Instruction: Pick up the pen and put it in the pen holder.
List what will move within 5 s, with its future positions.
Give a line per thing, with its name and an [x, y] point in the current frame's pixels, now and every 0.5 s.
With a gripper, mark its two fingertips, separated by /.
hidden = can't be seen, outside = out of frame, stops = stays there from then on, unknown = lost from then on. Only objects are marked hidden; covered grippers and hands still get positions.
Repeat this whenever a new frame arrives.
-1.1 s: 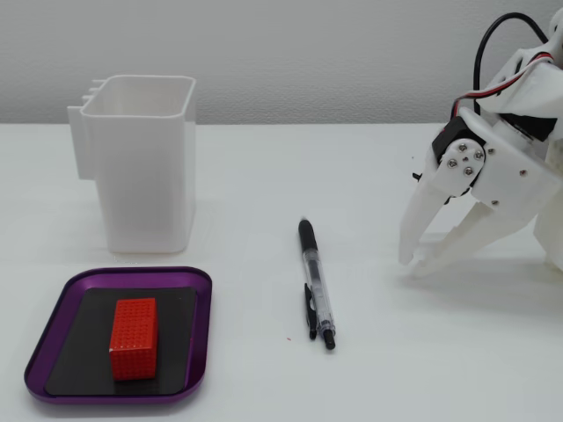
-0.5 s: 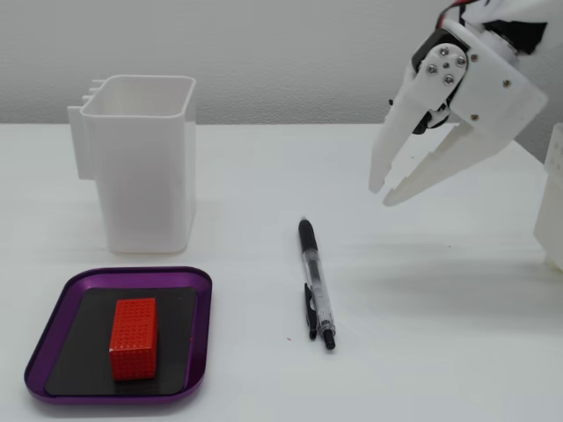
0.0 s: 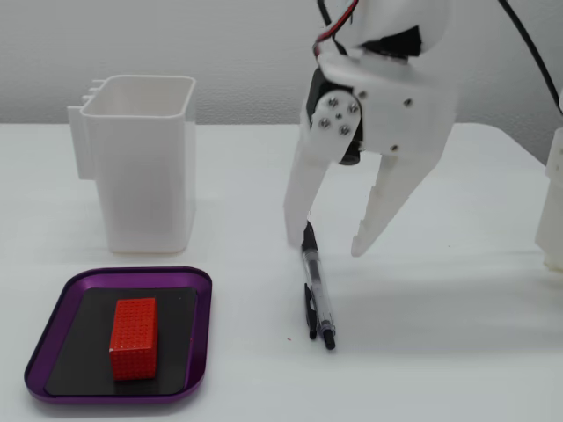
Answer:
black and clear pen: [317, 282] [317, 282] [318, 282] [323, 281] [328, 238] [328, 175] hidden [71, 36] [71, 72] [84, 105] [85, 104]
white robot gripper: [295, 244]/[355, 255] [262, 295]/[359, 302] [290, 302]/[355, 302] [302, 281]/[339, 286] [314, 240]/[339, 245] [314, 178]/[339, 185] outside [72, 32]/[81, 52] [67, 67]/[77, 86] [73, 70]/[87, 92] outside

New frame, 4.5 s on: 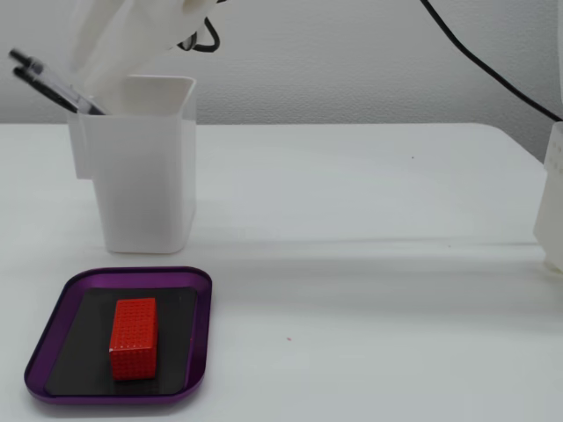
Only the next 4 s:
white robot gripper: [73, 70]/[87, 92] outside outside outside outside outside [400, 258]/[411, 270] stops

